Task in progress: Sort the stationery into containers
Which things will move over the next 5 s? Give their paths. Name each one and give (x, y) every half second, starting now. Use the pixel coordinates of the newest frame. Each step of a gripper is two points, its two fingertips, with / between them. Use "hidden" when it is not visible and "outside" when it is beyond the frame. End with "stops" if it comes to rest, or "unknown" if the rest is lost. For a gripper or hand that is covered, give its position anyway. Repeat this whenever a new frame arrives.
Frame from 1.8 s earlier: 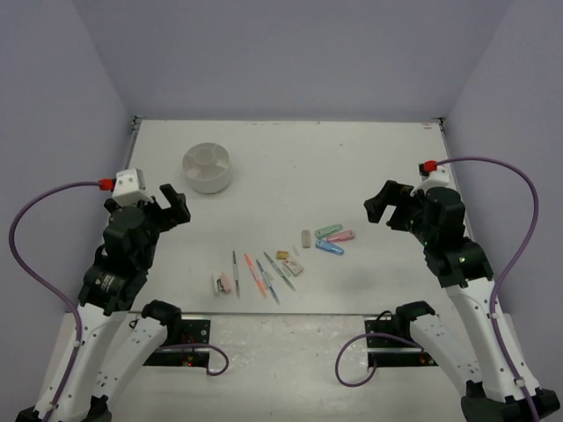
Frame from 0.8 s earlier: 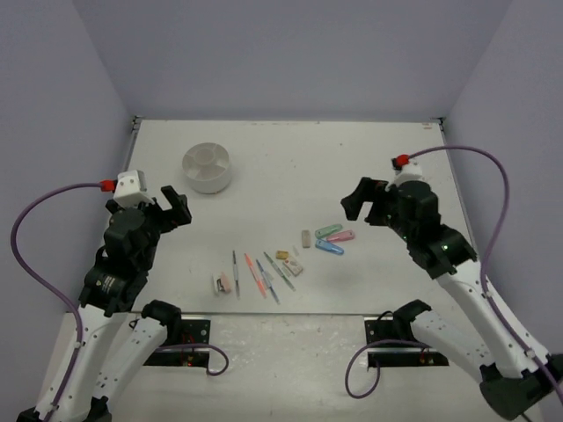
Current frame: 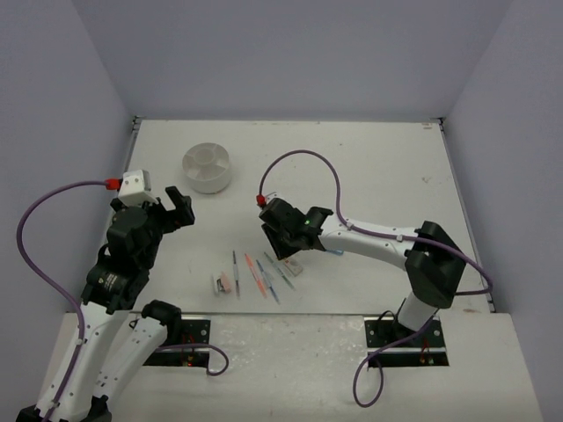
green pen: (280, 271) (280, 271) (280, 271) (282, 264) (287, 252) (329, 241) (366, 242) (372, 245) stops
robot's left gripper: (154, 204)/(188, 197) (155, 204)/(190, 197) (157, 203)/(191, 196) (157, 203)/(191, 196) (156, 203)/(190, 195) (218, 222)/(249, 216) (287, 222)/(297, 222) (292, 236)/(302, 236) (293, 241)/(301, 240) stops
robot's right gripper: (278, 253)/(286, 248) (269, 264)/(275, 259) (270, 264)/(274, 261) (270, 266)/(272, 264) (274, 259)/(276, 258) (331, 220)/(333, 219) (369, 220)/(371, 220) (371, 226)/(373, 226) stops

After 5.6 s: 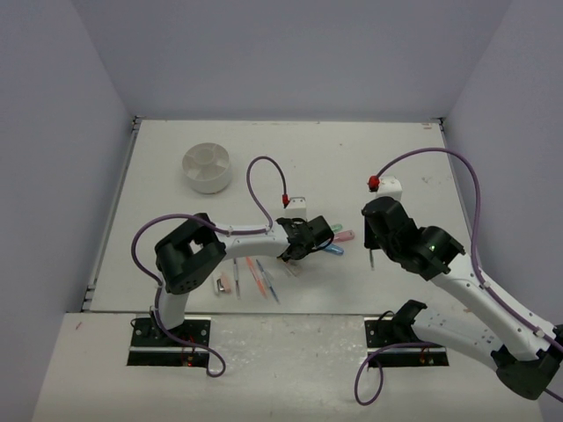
green pen: (369, 247) (369, 248) (365, 249) (324, 256) (294, 260) (281, 258) (279, 252) (279, 249) (280, 247) (281, 243) (279, 235)
clear pen cap: hidden hidden hidden hidden (261, 201) (265, 204) (271, 210) (273, 212) (274, 212) (275, 210) (274, 204)
robot's left gripper: (287, 246)/(296, 245) (293, 247)/(295, 247) (297, 234)/(298, 234) (275, 184)/(275, 184) (253, 189)/(253, 190) (261, 198)/(261, 198) (270, 204)/(270, 204) (271, 206)/(271, 207) (272, 208)/(272, 208) (275, 207)/(275, 207) (275, 208)/(279, 212)
robot's right gripper: (368, 229)/(370, 229) (367, 230)/(369, 230) (363, 230)/(365, 230) (326, 240)/(327, 239) (284, 254)/(284, 253) (275, 247)/(275, 246) (275, 241)/(275, 240) (277, 239)/(277, 238) (278, 237)/(278, 236) (278, 229)/(279, 228) (276, 222)/(276, 221)

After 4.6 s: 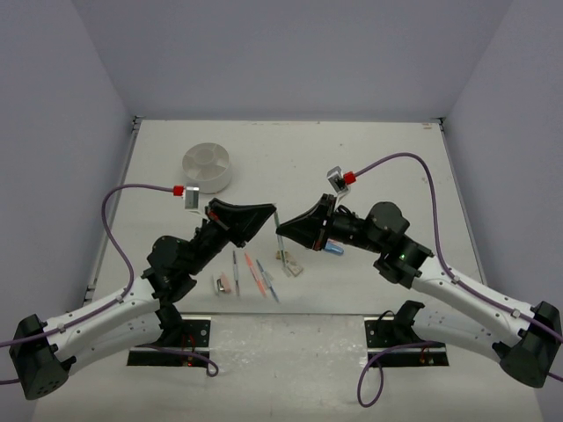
green pen: (281, 241) (278, 233) (278, 233) (277, 234) (274, 235) (274, 235) (274, 232) (276, 231) (278, 229) (284, 220) (290, 213)
robot's left gripper: (274, 206)/(274, 206) (277, 209)/(279, 211) (280, 212)/(280, 212) (278, 211)/(279, 213) (265, 185)/(279, 199) (277, 196)/(282, 201) (281, 198)/(281, 199) (282, 192)/(282, 193) (281, 193)/(281, 194) (272, 191)/(296, 206) (280, 178)/(301, 186)
robot's right gripper: (278, 227)/(278, 226) (276, 222)/(276, 220) (274, 227)/(276, 222) (266, 243)/(266, 242) (265, 247)/(265, 246) (265, 247)/(266, 246) (267, 242)/(268, 241) (272, 234)/(273, 233) (268, 235)/(268, 234) (274, 222)/(275, 220) (279, 224)/(279, 222)

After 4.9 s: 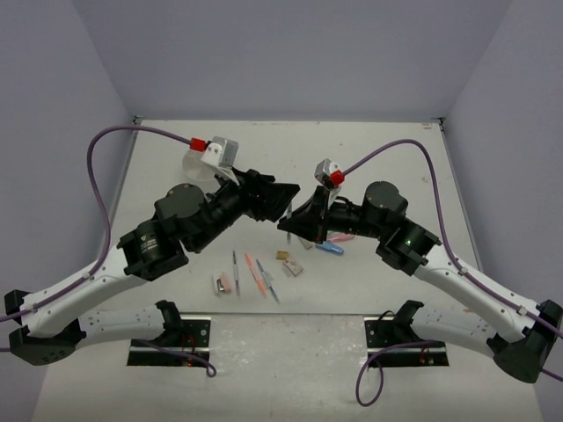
green pen: (289, 213) (291, 216) (285, 207) (239, 171) hidden hidden (212, 156) stops
robot's left gripper: (275, 176)/(298, 185) (303, 193)/(304, 194) (294, 189)/(295, 189) (213, 131)/(215, 130) (188, 108)/(189, 107) (182, 130)/(203, 119) (165, 134)/(194, 116) (155, 176)/(186, 164) (156, 190)/(190, 179) stops
robot's right gripper: (278, 223)/(279, 221) (282, 226)/(283, 225) (278, 232)/(295, 206) (308, 223)/(333, 202) (305, 230)/(329, 209) (298, 234)/(321, 214) (271, 264)/(284, 256) (269, 284)/(275, 280) (272, 287)/(277, 284) stops

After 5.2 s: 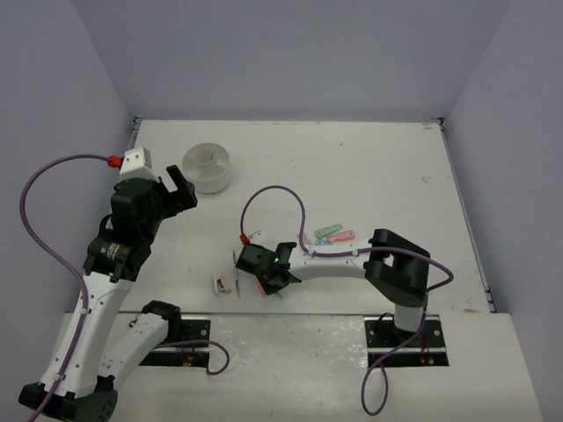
blue pen: (268, 280) (269, 279) (281, 268) (321, 238) (341, 236) (346, 236) (347, 236) (347, 236) (345, 236) (343, 234) (331, 235)
robot's left gripper: (158, 195)/(192, 185) (160, 196)/(193, 187) (171, 205)/(203, 197) (223, 232)/(253, 227) (265, 268)/(286, 264) (261, 278)/(273, 274) (263, 277)/(271, 274) (261, 280)/(268, 278) (263, 280)/(269, 278) (265, 279)/(266, 279) (283, 231)/(283, 231)
robot's right gripper: (271, 287)/(275, 285) (272, 286)/(274, 285) (275, 275)/(277, 274) (327, 245)/(329, 244) (344, 240)/(346, 240) (348, 241)/(350, 241) (348, 241)/(350, 241) (348, 241)/(350, 241) (347, 241)/(349, 241) (347, 242)/(349, 241) (333, 240)/(335, 240)

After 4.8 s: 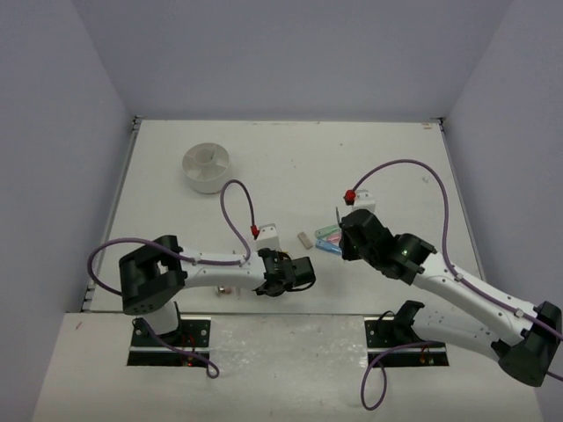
blue pen: (341, 234) (317, 237) (300, 235) (298, 230) (296, 226) (296, 224) (291, 221) (287, 211) (288, 214) (287, 218) (286, 222)
robot's left gripper: (270, 271)/(271, 271) (282, 177)/(283, 177) (290, 179)/(290, 179) (293, 185)/(293, 185) (294, 186)/(294, 186) (293, 190)/(293, 190) (286, 189)/(286, 190) (286, 191)/(288, 193) (294, 202)/(294, 203) (286, 183)/(292, 193) (288, 181)/(292, 186)
robot's right gripper: (341, 243)/(343, 242) (315, 249)/(317, 249) (300, 245)/(301, 244) (296, 241)/(297, 240) (297, 237)/(297, 236) (297, 235)/(298, 234) (291, 230)/(292, 229) (289, 221)/(290, 220) (277, 227)/(279, 223) (276, 230)/(277, 229) (275, 237)/(276, 235)

